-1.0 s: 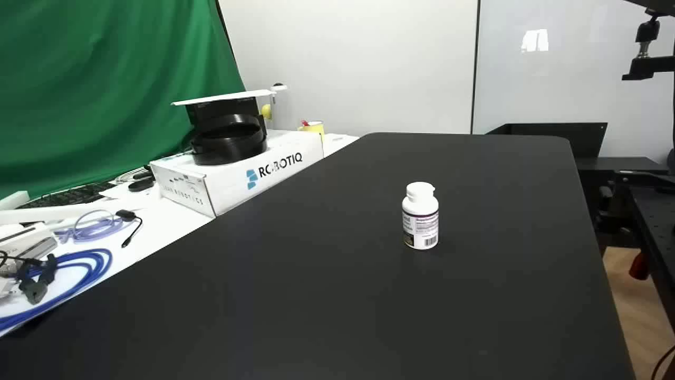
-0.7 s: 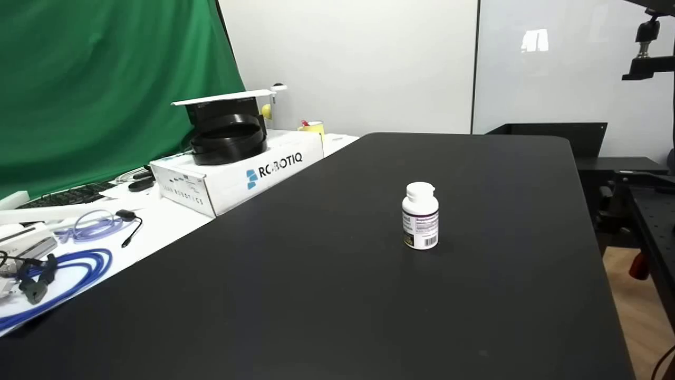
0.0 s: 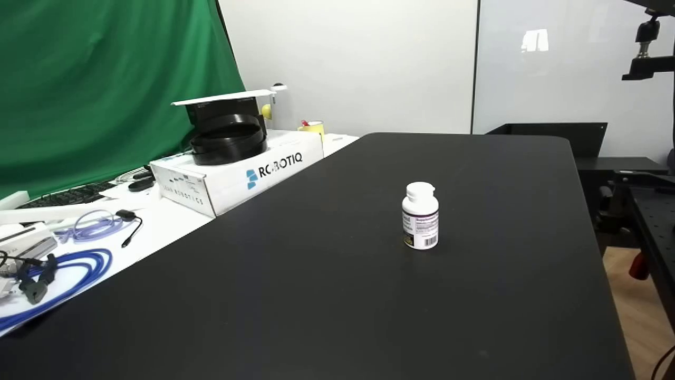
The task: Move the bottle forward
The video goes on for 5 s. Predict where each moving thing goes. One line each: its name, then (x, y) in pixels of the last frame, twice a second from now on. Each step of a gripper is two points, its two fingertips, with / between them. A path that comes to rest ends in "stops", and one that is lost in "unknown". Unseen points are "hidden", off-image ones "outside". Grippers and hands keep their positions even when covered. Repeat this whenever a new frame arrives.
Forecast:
white pill bottle: (421, 215) (421, 215) (421, 215) (421, 215) (421, 215) (421, 215) (421, 215) (408, 196) (388, 172) (365, 159) (350, 159)
black robot gripper: outside (456, 34)/(472, 25) (417, 117)/(432, 101) (413, 137)/(429, 119) (412, 162)/(426, 141) (412, 191)/(424, 166) (410, 210)/(420, 185) (394, 186)/(404, 171) (375, 161)/(385, 151) (353, 149)/(363, 140) (337, 150)/(349, 141)

